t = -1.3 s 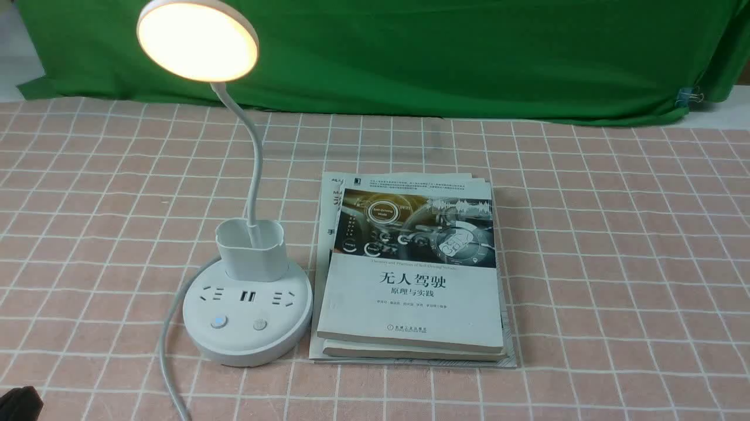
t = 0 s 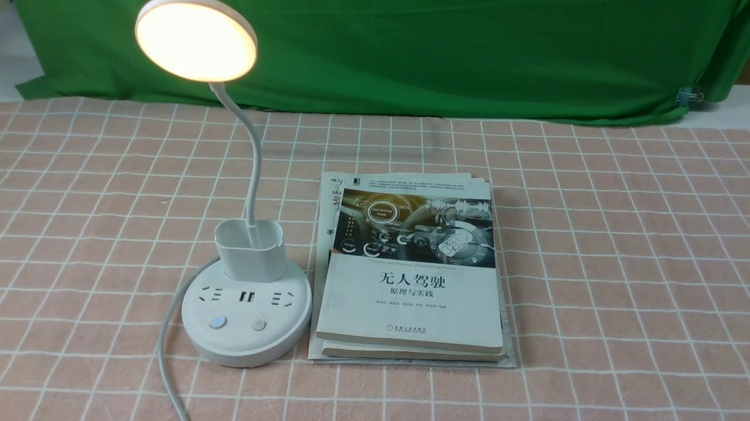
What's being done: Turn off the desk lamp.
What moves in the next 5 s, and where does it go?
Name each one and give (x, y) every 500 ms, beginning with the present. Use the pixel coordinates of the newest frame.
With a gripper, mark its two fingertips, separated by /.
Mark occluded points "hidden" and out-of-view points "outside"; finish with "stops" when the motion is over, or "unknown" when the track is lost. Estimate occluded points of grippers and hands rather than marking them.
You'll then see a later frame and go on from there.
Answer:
robot's left gripper: outside (54, 352)/(55, 352) (221, 340)/(222, 341) (254, 314)/(254, 315) (264, 318)/(265, 318) (260, 295)/(260, 295) (264, 317)/(264, 317) (258, 299)/(258, 299) (261, 314)/(261, 314) (209, 291)/(209, 291) (152, 358)/(152, 358)

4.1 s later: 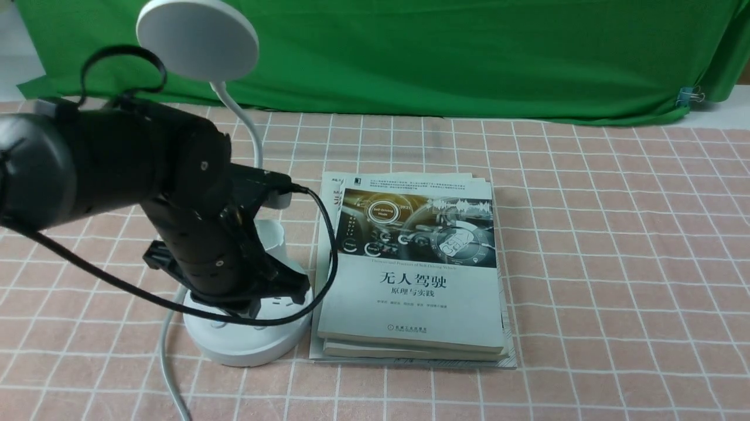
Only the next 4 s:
robot's left gripper: (253, 308)/(254, 309) (195, 309)/(195, 310) (150, 367)/(150, 367) (146, 353)/(146, 354) (4, 378)/(5, 379) (2, 394)/(3, 394) stops

